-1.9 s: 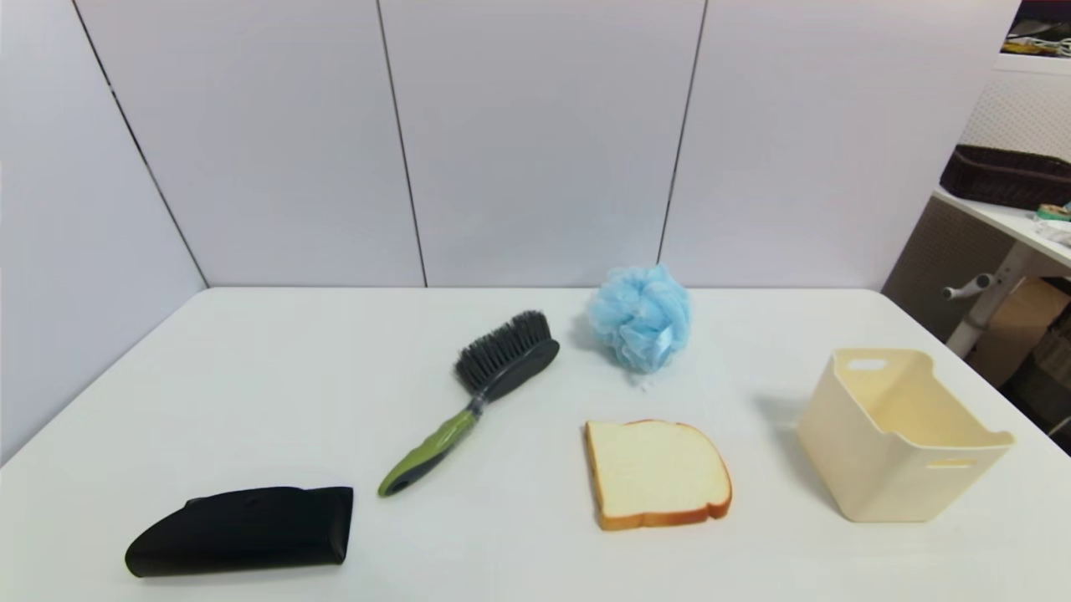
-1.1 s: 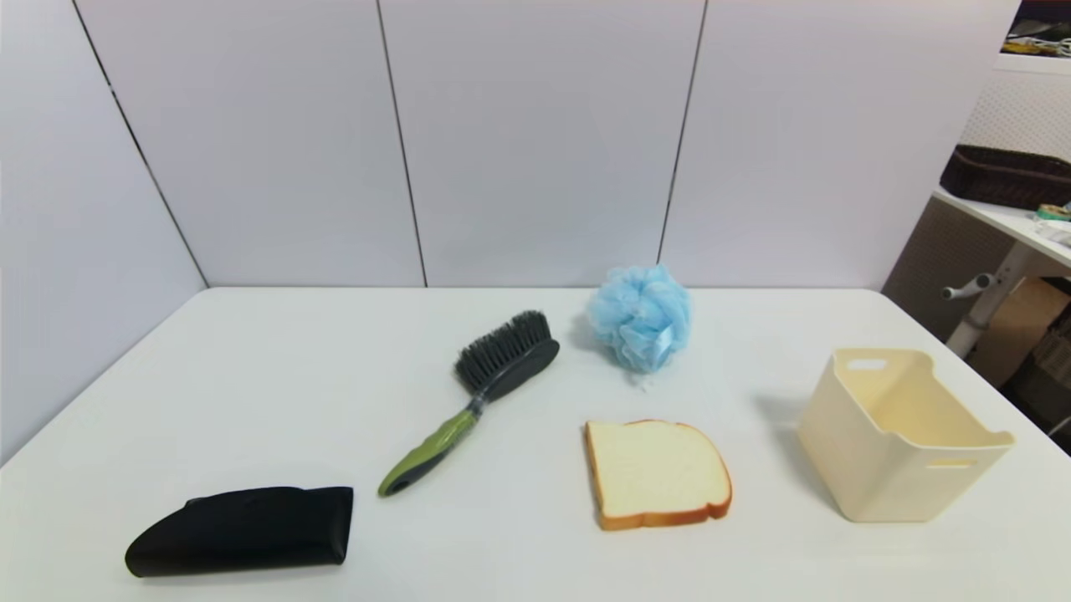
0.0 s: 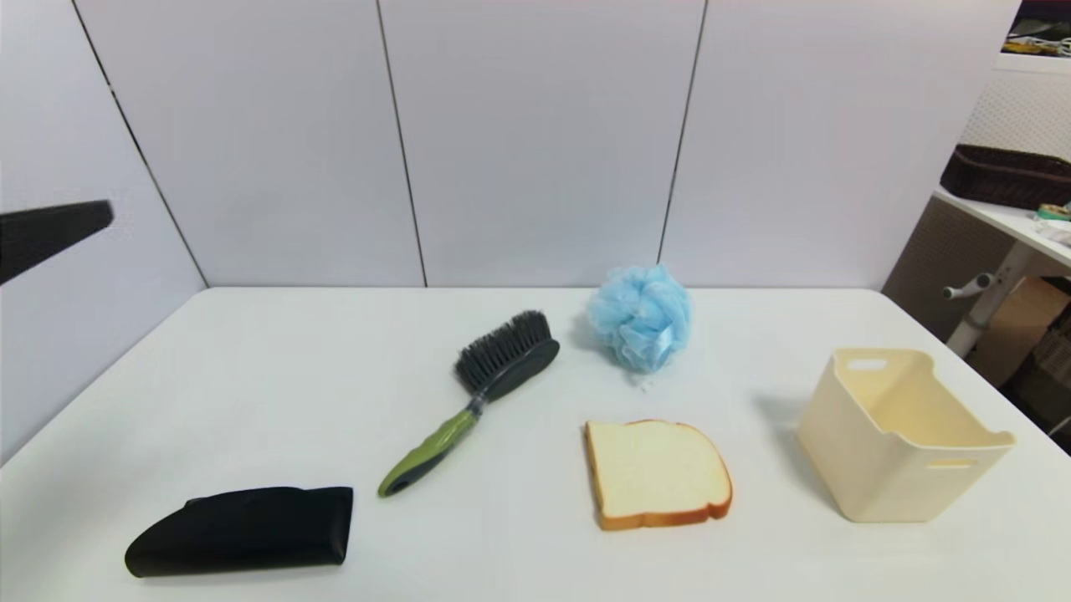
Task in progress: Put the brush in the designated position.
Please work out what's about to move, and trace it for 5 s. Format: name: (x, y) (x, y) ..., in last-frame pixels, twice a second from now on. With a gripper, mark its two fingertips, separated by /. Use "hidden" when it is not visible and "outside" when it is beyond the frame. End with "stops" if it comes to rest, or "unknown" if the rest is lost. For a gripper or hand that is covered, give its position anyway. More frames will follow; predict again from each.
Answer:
brush with green handle and dark bristles: (479, 391) (479, 391) (479, 391) (479, 391) (479, 391) (479, 391) (479, 391) (479, 391) (477, 392) (471, 382) (477, 316)
robot's left gripper: outside/(117, 213) (246, 190)/(337, 229) (364, 316)/(429, 361) (426, 373)/(481, 419) (424, 393)/(479, 442) (439, 389)/(493, 436) (444, 389)/(498, 435) (444, 390)/(497, 437) (455, 405)/(479, 425) (450, 415)/(459, 423) (450, 343)/(457, 353)

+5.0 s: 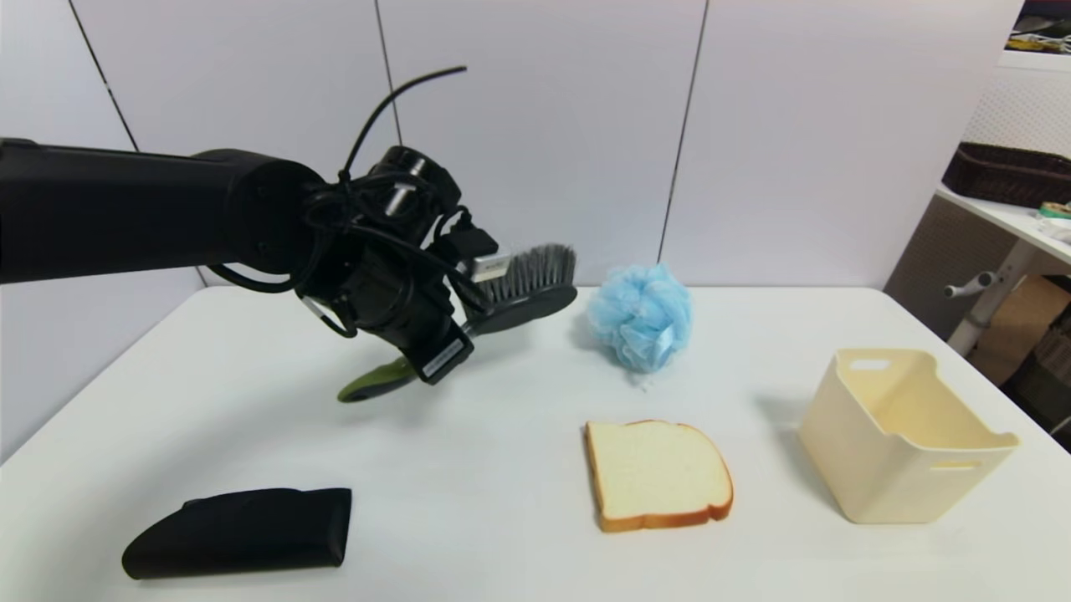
brush with green handle and dark bristles: (477, 316) (552, 315) (599, 355) (627, 332) (630, 328) (620, 354) (619, 374) (620, 378) (618, 386) stops
robot's left gripper: (450, 343)/(457, 353) (494, 335)/(496, 348) (531, 366)/(529, 380) (574, 329)/(575, 342) (575, 335)/(576, 348) (563, 375)/(565, 388) (564, 390)/(566, 403) (568, 392)/(570, 405) (567, 398)/(569, 410) (565, 374)/(574, 422) (501, 246)/(529, 312)

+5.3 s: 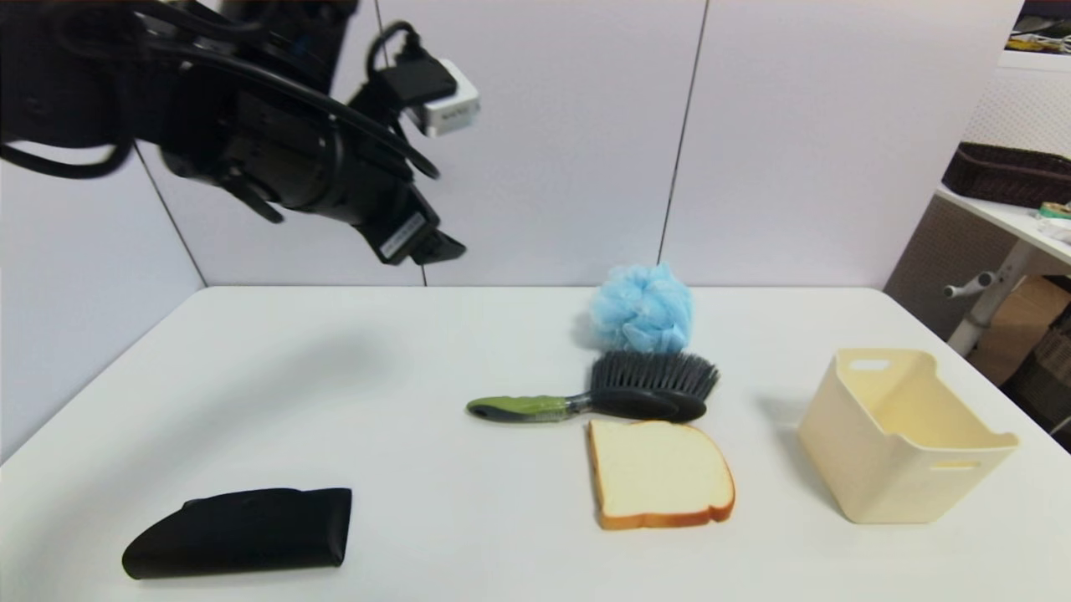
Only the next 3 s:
robot's left gripper: (382, 169)/(436, 236) (92, 190)/(208, 251) outside/(96, 549) outside outside stops

